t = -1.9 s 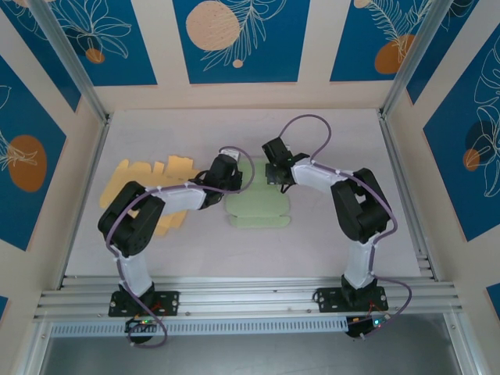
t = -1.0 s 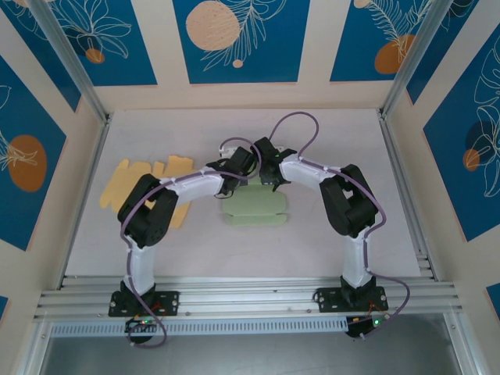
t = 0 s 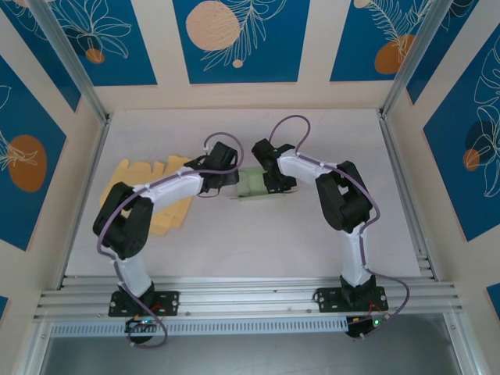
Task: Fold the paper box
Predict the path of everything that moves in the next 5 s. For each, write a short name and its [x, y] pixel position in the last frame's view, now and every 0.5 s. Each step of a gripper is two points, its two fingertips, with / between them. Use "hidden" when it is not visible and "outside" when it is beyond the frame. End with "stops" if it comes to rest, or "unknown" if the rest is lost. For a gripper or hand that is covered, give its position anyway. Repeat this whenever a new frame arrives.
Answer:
green paper box: [262, 183] [263, 189] [256, 191] [256, 191] [256, 191] [255, 191] [249, 191] [250, 191] [251, 197] [249, 201] [248, 202]
robot's left gripper: [216, 176]/[232, 174] [192, 175]/[218, 169] [210, 179]/[224, 177] [220, 199]/[234, 195] [235, 195]/[242, 192] [233, 196]/[237, 195] [226, 192]/[227, 192] [225, 194]/[230, 194] [218, 176]/[236, 174] [219, 179]/[230, 182] [226, 192]/[235, 195]
robot's right gripper: [281, 187]/[284, 187] [280, 192]/[290, 187] [271, 188]/[283, 183] [269, 189]/[280, 185] [269, 189]/[278, 186] [268, 192]/[277, 188] [268, 196]/[277, 193] [268, 195]/[275, 194] [269, 195]/[271, 194] [262, 195]/[267, 192] [256, 192]/[266, 186]

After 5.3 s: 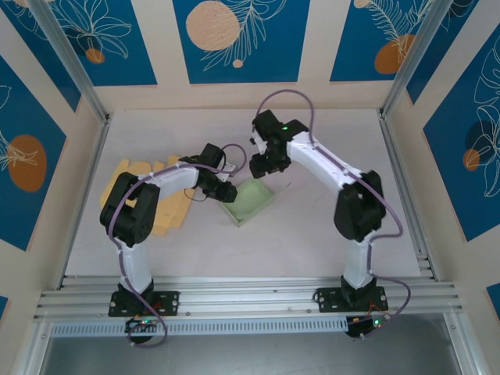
green paper box: [248, 202] [252, 190] [263, 182] [274, 173] [274, 171] [273, 171] [271, 170] [264, 167] stops
robot's left gripper: [228, 197]/[234, 199] [230, 196]/[232, 196] [230, 201]/[238, 198] [256, 203]/[268, 197] [236, 169]/[251, 167] [240, 175]/[251, 180] [246, 178]/[249, 179] [239, 182]/[241, 183] [238, 184]/[239, 184] [239, 185]/[241, 185] [234, 184]/[241, 186]
robot's right gripper: [258, 173]/[272, 168] [284, 180]/[303, 184] [282, 187]/[302, 192] [295, 188]/[316, 194] [293, 204]/[310, 211] [283, 201]/[299, 209] [279, 200]/[295, 206] [281, 195]/[296, 199] [283, 182]/[297, 187] [277, 189]/[282, 190] [274, 184]/[275, 184]

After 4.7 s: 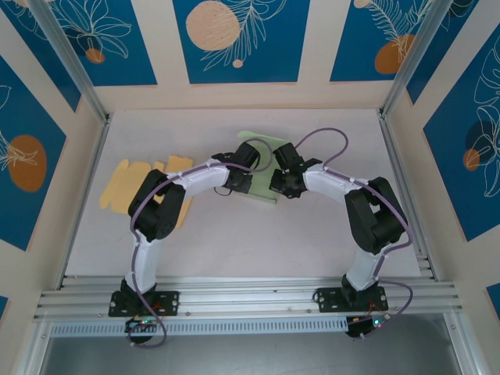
green paper box: [262, 166] [260, 166] [259, 166] [258, 167] [256, 167] [255, 167] [253, 168] [252, 169] [252, 169] [252, 168] [252, 165]
robot's left gripper: [239, 185]/[240, 185] [233, 185]/[245, 188] [230, 173]/[244, 175] [229, 177]/[237, 178] [234, 180]/[235, 180] [229, 175]/[229, 175] [229, 181]/[238, 184] [223, 176]/[238, 179] [223, 184]/[235, 186] [229, 186]/[230, 186] [228, 185]/[229, 185]
robot's right gripper: [278, 188]/[279, 188] [275, 184]/[276, 184] [277, 187]/[277, 187] [277, 188]/[278, 188] [276, 189]/[277, 189] [273, 187]/[274, 188] [273, 189]/[275, 189] [268, 187]/[277, 188] [267, 179]/[282, 181] [266, 191]/[281, 192] [271, 192]/[279, 192]

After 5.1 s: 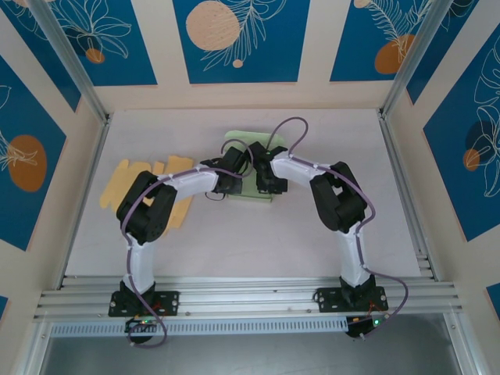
robot's left gripper: [229, 185]/[230, 186] [230, 185]/[232, 184] [229, 185]/[231, 185] [228, 179]/[231, 179] [221, 187]/[230, 188] [219, 176]/[233, 176] [207, 164]/[223, 166] [209, 151]/[226, 157] [225, 150]/[229, 153] [228, 152]/[228, 152] [226, 154]/[227, 154]
robot's right gripper: [272, 191]/[277, 191] [273, 188]/[274, 188] [271, 187]/[278, 186] [271, 188]/[286, 185] [263, 190]/[283, 188] [267, 181]/[286, 180] [265, 178]/[281, 178] [262, 180]/[277, 180] [263, 182]/[273, 182] [271, 183]/[274, 182] [273, 181]/[274, 181]

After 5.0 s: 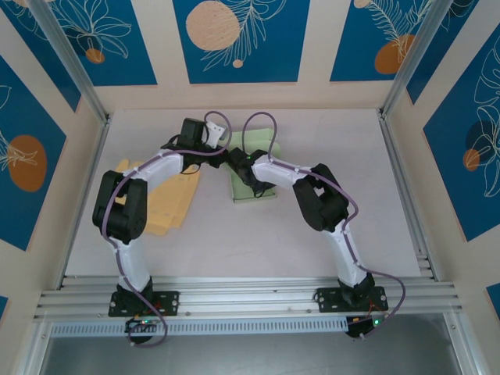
robot's right gripper: [273, 181]/[274, 181] [272, 188]/[281, 183] [262, 180]/[278, 174] [275, 161]/[292, 159] [275, 160]/[289, 158] [272, 160]/[280, 159] [271, 159]/[272, 159] [271, 145]/[272, 145] [270, 154]/[271, 154] [268, 156]/[269, 156] [267, 149]/[267, 149]

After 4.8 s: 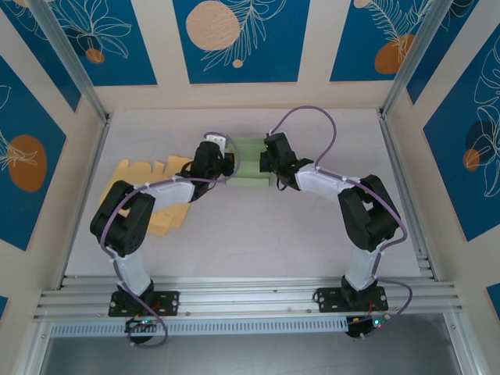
green paper box: [247, 162] [251, 160] [253, 166] [252, 175] [250, 181] [248, 188] [248, 195] [249, 201] stops
robot's left gripper: [233, 156]/[233, 156] [238, 162]/[238, 162] [238, 166]/[239, 166] [231, 180]/[240, 182] [216, 182]/[232, 185] [225, 148]/[239, 151] [248, 174]/[256, 173] [247, 190]/[252, 189] [247, 190]/[252, 189] [246, 192]/[251, 191] [242, 187]/[253, 186]
robot's right gripper: [268, 156]/[268, 156] [266, 146]/[266, 146] [273, 162]/[273, 162] [271, 172]/[271, 172] [268, 176]/[268, 176] [267, 178]/[267, 178] [266, 182]/[266, 182] [267, 200]/[282, 196] [269, 212]/[288, 204] [280, 188]/[302, 186] [271, 184]/[290, 184]

